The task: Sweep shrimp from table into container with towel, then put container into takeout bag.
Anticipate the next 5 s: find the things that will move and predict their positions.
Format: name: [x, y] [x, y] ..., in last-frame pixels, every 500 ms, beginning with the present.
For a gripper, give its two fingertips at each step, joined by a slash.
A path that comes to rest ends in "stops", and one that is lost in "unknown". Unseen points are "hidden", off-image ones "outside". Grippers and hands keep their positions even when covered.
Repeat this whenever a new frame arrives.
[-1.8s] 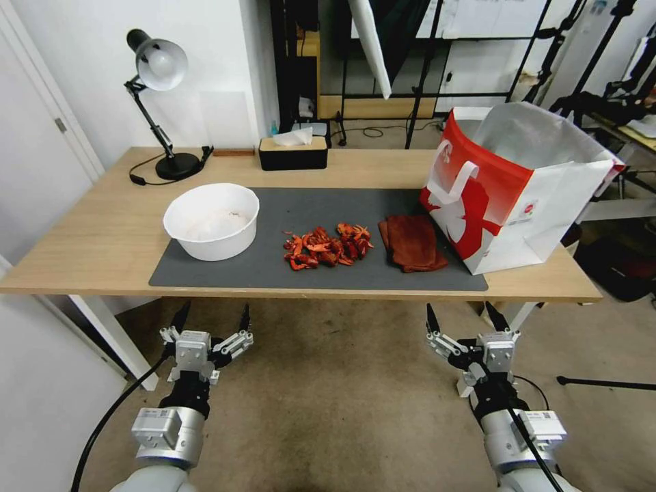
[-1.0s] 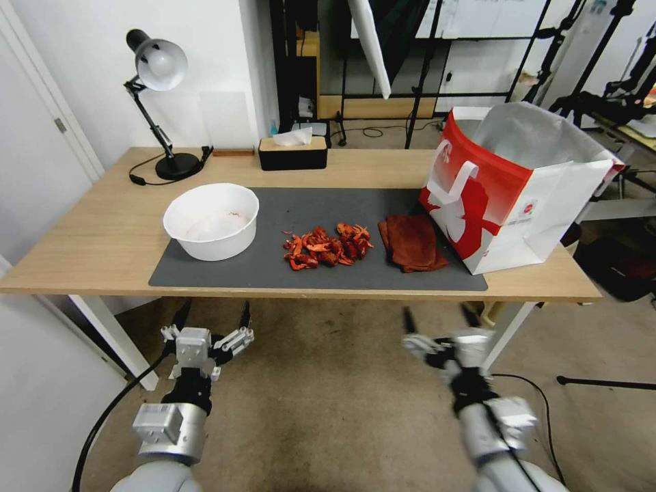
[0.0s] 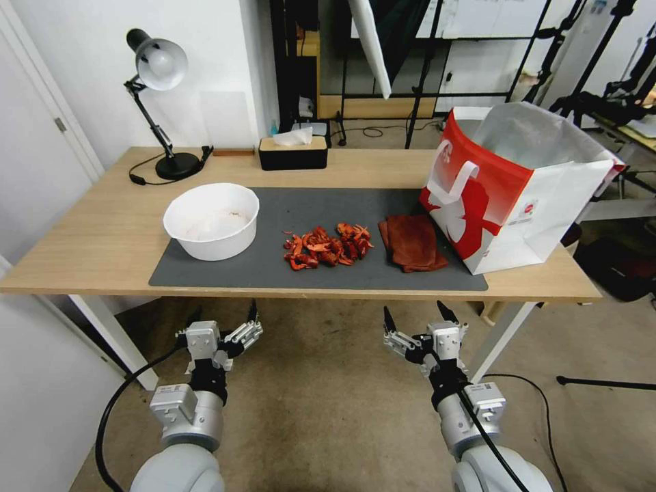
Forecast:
white plastic bowl: [211, 221] [211, 221] [211, 221] [211, 221] [211, 221] [211, 221] [211, 221] [220, 228] [235, 238] [263, 294] [282, 369]
robot's left gripper: [201, 308]/[252, 301] [189, 266]/[239, 264] [180, 207]/[226, 217] [200, 195]/[232, 227] [209, 210]/[220, 253] [214, 222]/[212, 262] [212, 238]/[207, 257] [211, 255]/[211, 255] [213, 271]/[213, 271] [244, 350]/[243, 351] [241, 417]/[241, 417]
robot's right gripper: [438, 302]/[387, 308] [441, 301]/[389, 307] [433, 303]/[383, 310] [430, 304]/[381, 313] [425, 306]/[377, 316] [424, 307]/[375, 319] [424, 308]/[376, 320] [423, 310]/[375, 322] [427, 312]/[379, 324] [428, 314]/[379, 326] [435, 312]/[385, 323]

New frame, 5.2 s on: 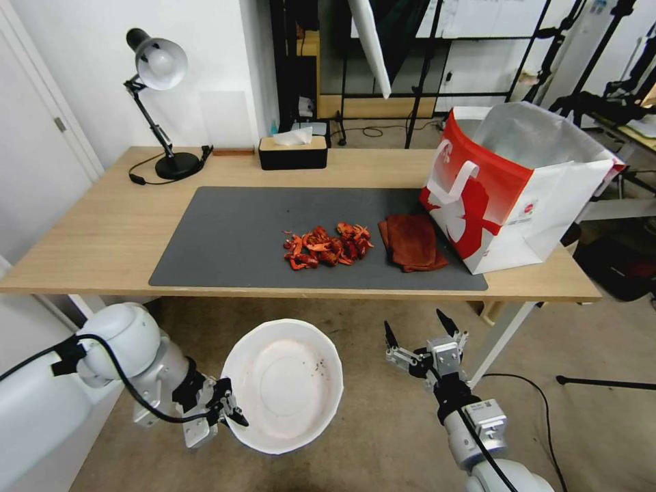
white plastic bowl: [282, 386] [297, 373] [312, 351] [321, 339] [320, 336] [319, 335] [319, 336] [318, 337] stops
dark red towel: [412, 243] [412, 243] [412, 243] [412, 243] [412, 243] [412, 243] [412, 243] [409, 236] [405, 225] [401, 214] [388, 202]
robot's left gripper: [244, 423]/[244, 423] [264, 409]/[264, 409] [273, 394]/[273, 394] [289, 378]/[289, 378] [295, 374]/[295, 374] [292, 368]/[291, 368] [291, 372]/[291, 372] stops
robot's right gripper: [437, 311]/[387, 323] [443, 303]/[391, 315] [446, 298]/[393, 310] [447, 281]/[394, 291] [445, 249]/[400, 253] [443, 233]/[401, 235] [440, 246]/[399, 245] [437, 248]/[398, 248] [424, 252]/[407, 251] [408, 224]/[405, 224] [397, 190]/[395, 191]

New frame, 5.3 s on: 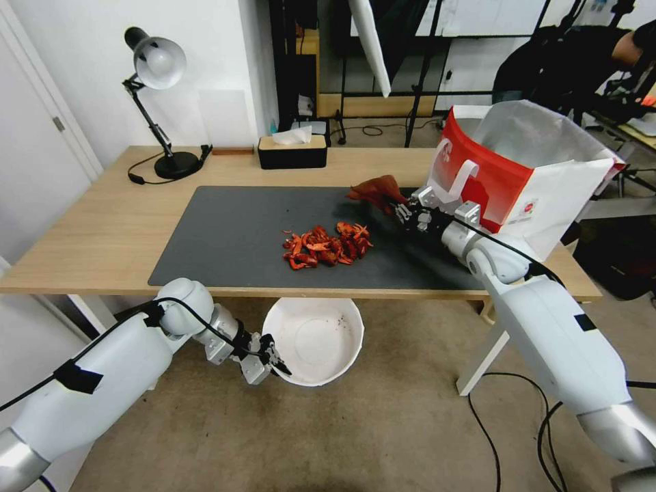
dark red towel: [379, 194] [372, 202] [365, 211] [358, 220] [350, 229] [344, 237] [344, 248] [343, 256] [343, 264] [340, 272] [338, 281]
pile of red shrimp: [327, 247] [327, 247] [327, 247] [326, 248] [319, 251] [314, 255] [310, 262] [304, 269] [301, 279] [299, 289] [299, 295]
robot's left gripper: [287, 373]/[287, 373] [286, 368]/[286, 368] [290, 363]/[290, 363] [289, 363]/[289, 363] [290, 362]/[290, 362] [290, 361]/[290, 361] [290, 359]/[290, 359] [289, 357]/[289, 357] stops
robot's right gripper: [389, 195]/[387, 196] [381, 201]/[380, 202] [386, 207]/[385, 208] [370, 230]/[369, 232] [363, 242]/[361, 244] [356, 253]/[355, 255] [356, 266]/[355, 267] [355, 274]/[353, 276] [355, 277]/[353, 279] [353, 284]/[351, 286] [351, 291]/[350, 293]

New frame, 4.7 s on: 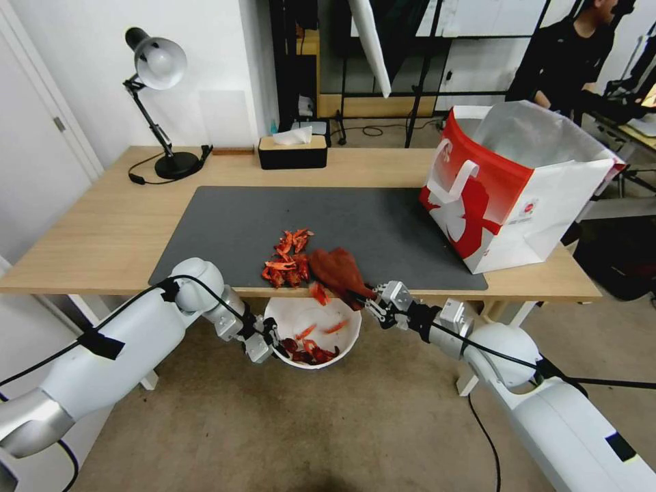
white plastic bowl: [313, 325] [312, 325] [310, 325] [304, 327] [298, 329] [286, 331] [276, 330] [274, 327] [275, 325] stops
dark red towel: [339, 275] [338, 286] [336, 291] [333, 277] [330, 262] [338, 187] [324, 198] [317, 212] [310, 225] [304, 235] [297, 246]
pile of red shrimp: [298, 293] [299, 296] [299, 298] [296, 299] [294, 299] [289, 301] [287, 300] stops
robot's left gripper: [286, 356]/[286, 356] [286, 356]/[286, 356] [285, 355]/[285, 355] [282, 356]/[282, 356] [273, 361]/[273, 361] [262, 366]/[262, 366] [252, 365]/[252, 365] [251, 362]/[251, 362] [250, 359]/[249, 359] [251, 357]/[250, 357] [253, 354]/[253, 354]
robot's right gripper: [352, 286]/[351, 288] [352, 295]/[351, 297] [350, 310]/[349, 312] [345, 321]/[344, 323] [343, 274]/[341, 276] [352, 194]/[351, 196] [331, 197]/[330, 198] [329, 216]/[327, 217] [320, 235]/[319, 236] [315, 250]/[315, 252] [313, 260]/[313, 262]

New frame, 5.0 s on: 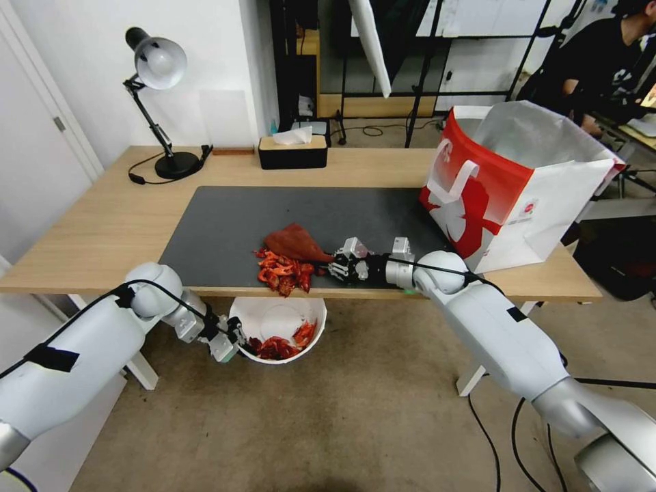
white plastic bowl: [278, 322] [279, 322] [278, 321] [277, 321] [278, 320] [279, 321] [275, 323] [269, 324] [265, 324] [262, 324] [259, 323]
dark red towel: [297, 246] [294, 253] [293, 262] [296, 274] [292, 293] [290, 311] [292, 310] [284, 218] [278, 225] [273, 232] [267, 247]
pile of red shrimp: [283, 302] [283, 311] [281, 318] [279, 329] [279, 334] [280, 336] [276, 338] [270, 338] [266, 339] [262, 339] [259, 338]
robot's left gripper: [253, 354]/[253, 354] [254, 353]/[254, 353] [252, 352]/[252, 352] [252, 352]/[252, 352] [253, 351]/[253, 351] [254, 352]/[254, 352] [251, 356]/[251, 356] [244, 357]/[244, 357] [239, 359]/[239, 359] stops
robot's right gripper: [313, 260]/[313, 262] [313, 267]/[312, 268] [313, 274]/[312, 276] [314, 283]/[314, 285] [313, 303]/[312, 305] [313, 319]/[312, 321] [308, 309]/[307, 311] [298, 223]/[297, 225] [289, 207]/[288, 209] [284, 230]/[283, 232] [285, 254]/[284, 256]

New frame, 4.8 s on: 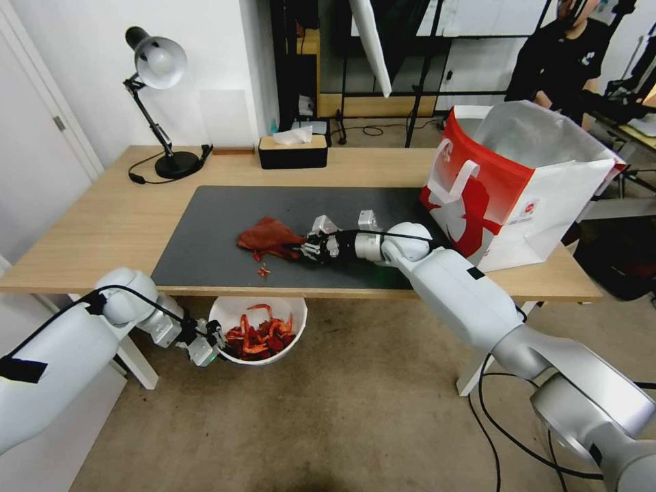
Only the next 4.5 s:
white plastic bowl: [258, 323] [260, 324] [259, 324] [261, 325] [263, 327] [264, 328] [265, 330] [265, 333] [263, 336] [267, 340]
dark red towel: [271, 238] [262, 261] [256, 285] [296, 258] [336, 232] [375, 205] [386, 226] [395, 244] [396, 249] [397, 250]
pile of red shrimp: [258, 337] [260, 338] [259, 338] [261, 340] [263, 342] [264, 343] [265, 346] [265, 349] [264, 353] [268, 357]
robot's left gripper: [235, 357]/[235, 357] [237, 359]/[237, 359] [237, 358]/[237, 359] [237, 359]/[237, 359] [237, 362]/[237, 362] [241, 364]/[241, 364] [244, 365]/[243, 366] [242, 369]/[242, 369] [242, 375]/[242, 375] [244, 378]/[244, 378]
robot's right gripper: [287, 243]/[286, 245] [282, 268]/[282, 270] [277, 289]/[276, 292] [268, 307]/[268, 309] [291, 236]/[289, 238] [381, 208]/[379, 209] [403, 229]/[396, 230] [417, 243]/[387, 250] [437, 237]/[393, 246] [434, 253]/[384, 261]

